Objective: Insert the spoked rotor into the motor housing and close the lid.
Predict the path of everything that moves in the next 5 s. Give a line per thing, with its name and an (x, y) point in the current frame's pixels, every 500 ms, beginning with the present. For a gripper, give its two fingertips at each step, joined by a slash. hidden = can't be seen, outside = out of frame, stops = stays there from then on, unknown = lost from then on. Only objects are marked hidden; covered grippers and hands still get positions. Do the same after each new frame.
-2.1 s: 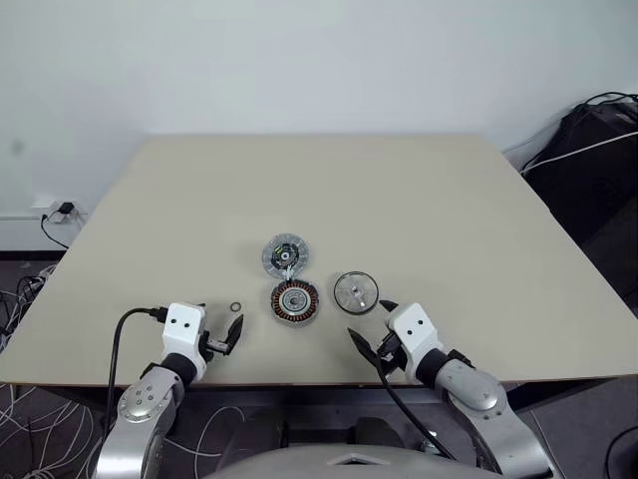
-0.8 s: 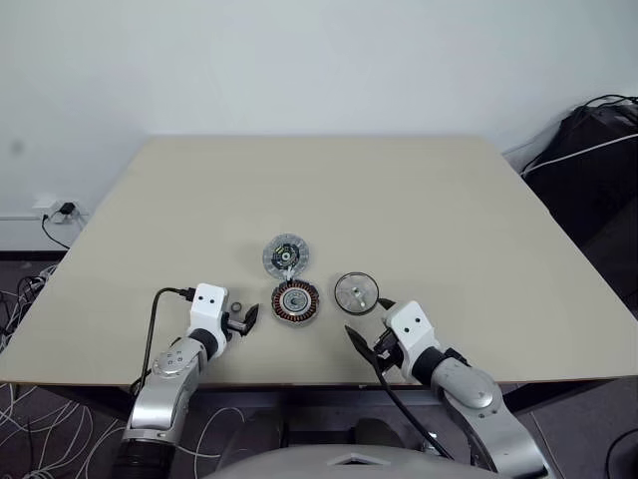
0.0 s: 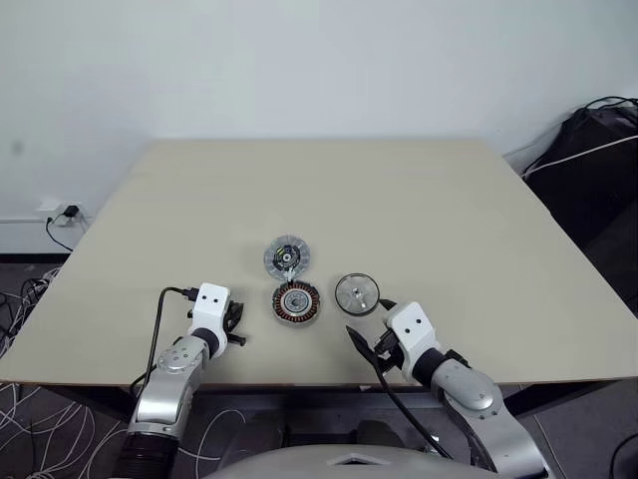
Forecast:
small metal ring: (236, 306) (252, 291) (281, 292) (297, 299) (296, 300) (294, 300) (293, 300) (292, 300) hidden hidden hidden
left gripper: (234, 302)/(243, 303) (248, 288)/(258, 290) (278, 287)/(286, 291) (293, 292)/(303, 297) (285, 285)/(299, 293) (261, 278)/(264, 280) (259, 299)/(261, 302) (258, 317)/(260, 320) (262, 323)/(264, 325) (264, 327)/(266, 329) (265, 327)/(267, 329)
right gripper: (346, 325)/(378, 298) (346, 324)/(379, 298) (346, 324)/(379, 298) (347, 323)/(379, 297) (345, 319)/(376, 295) (335, 301)/(353, 288) (313, 302)/(323, 293) (294, 302)/(298, 297) (288, 302)/(292, 298) (285, 303)/(289, 299) (285, 298)/(289, 294)

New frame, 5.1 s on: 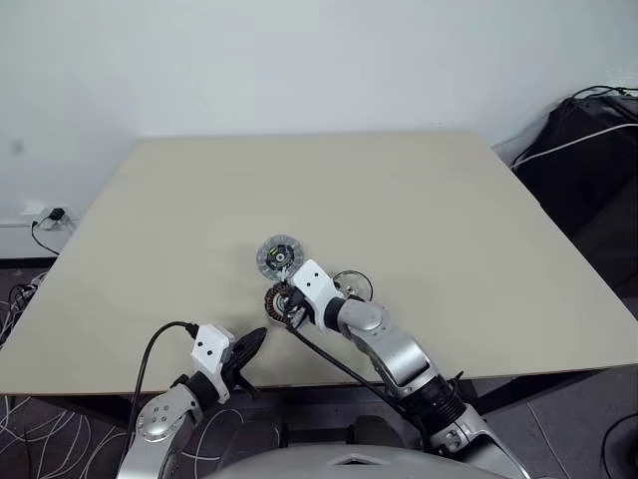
spoked rotor: (351, 292) (351, 292) (351, 292) (351, 292) (351, 292) (351, 292) (351, 292) (347, 287) (330, 287) (309, 290) (292, 293)
right gripper: (285, 297)/(289, 293) (285, 301)/(289, 298) (284, 305)/(288, 301) (295, 296)/(299, 291) (326, 293)/(332, 291) (362, 293)/(369, 294) (345, 288)/(349, 293) (344, 291)/(347, 295) (330, 294)/(333, 298) (312, 297)/(315, 302) (296, 301)/(299, 306)

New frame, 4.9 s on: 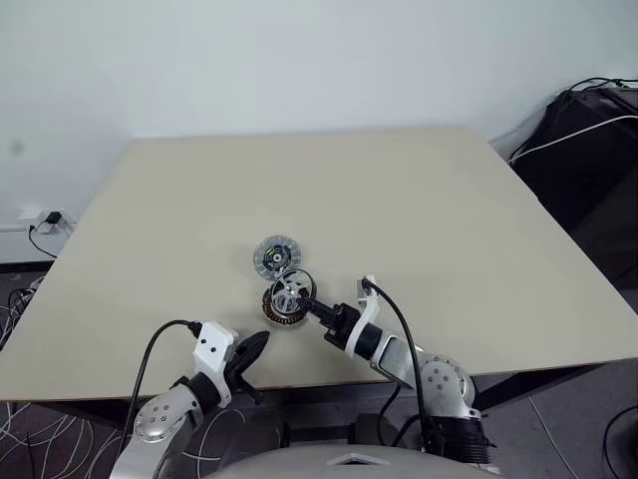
spoked rotor: (293, 291) (288, 297) (283, 298) (277, 295) (272, 300) stops
right gripper: (297, 299)/(300, 304) (293, 305)/(296, 310) (288, 305)/(291, 310) (281, 301)/(284, 307) (279, 288)/(283, 296) (291, 267)/(297, 271) (298, 279)/(309, 270) (279, 294)/(283, 283) (271, 302)/(280, 287) (273, 305)/(279, 296) (274, 307)/(278, 302)

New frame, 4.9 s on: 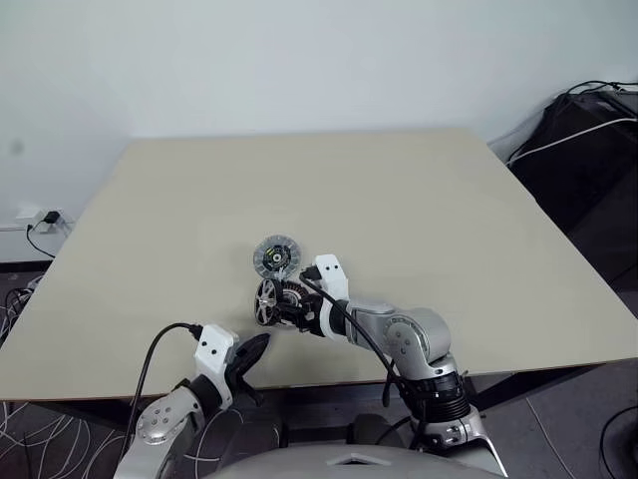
spoked rotor: (268, 301) (267, 300) (271, 300) (278, 296) (284, 291) (285, 298) (288, 295) (291, 297) (293, 302) stops
right gripper: (274, 307)/(278, 302) (273, 304)/(277, 300) (277, 302)/(282, 297) (284, 298)/(290, 294) (291, 294)/(297, 290) (293, 300)/(300, 293) (297, 296)/(302, 293) (299, 296)/(304, 295) (308, 285)/(314, 286) (314, 279)/(320, 278) (296, 295)/(302, 291)

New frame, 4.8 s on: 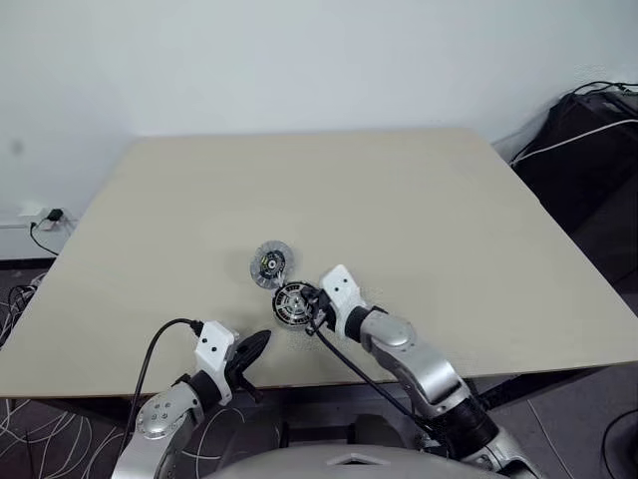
spoked rotor: (296, 303) (296, 303) (296, 303) (297, 303) (297, 303) (298, 303) (313, 306) (332, 310) (322, 310) stops
motor housing with copper coils: (296, 305) (296, 305) (296, 305) (297, 305) (297, 305) (298, 305) (313, 308) (331, 313) (322, 313) stops
round lid with circuit board: (272, 264) (272, 264) (273, 264) (273, 264) (274, 264) (276, 263) (304, 263) (341, 266) stops
right gripper: (300, 292)/(306, 288) (291, 298)/(296, 294) (293, 301)/(297, 296) (295, 305)/(298, 298) (298, 310)/(300, 298) (302, 321)/(305, 290) (311, 324)/(322, 292) (320, 324)/(340, 299) (285, 299)/(310, 274) (299, 318)/(317, 283) (329, 337)/(333, 304)

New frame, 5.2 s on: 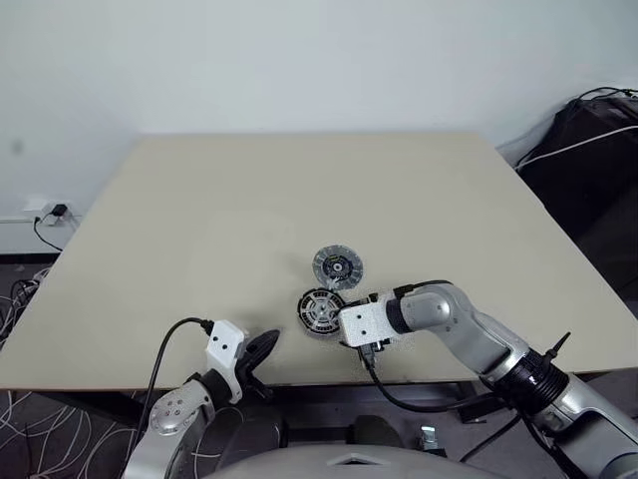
spoked rotor: (321, 310) (323, 310) (326, 307) (331, 300) (328, 306) (324, 311) (313, 315) stops
motor housing with copper coils: (321, 312) (323, 312) (326, 309) (330, 303) (326, 309) (322, 314) (313, 318) stops
round lid with circuit board: (338, 267) (340, 267) (351, 271) (376, 284) (375, 294) (373, 305) (357, 297) (356, 297) (355, 297) (343, 297) (321, 304)
right gripper: (337, 337)/(335, 309) (348, 330)/(342, 303) (356, 324)/(349, 296) (351, 321)/(348, 293) (339, 330)/(341, 295) (327, 339)/(334, 296) (296, 321)/(308, 284) (305, 292)/(315, 272) (397, 315)/(401, 308) (352, 290)/(354, 286) (316, 293)/(319, 289)

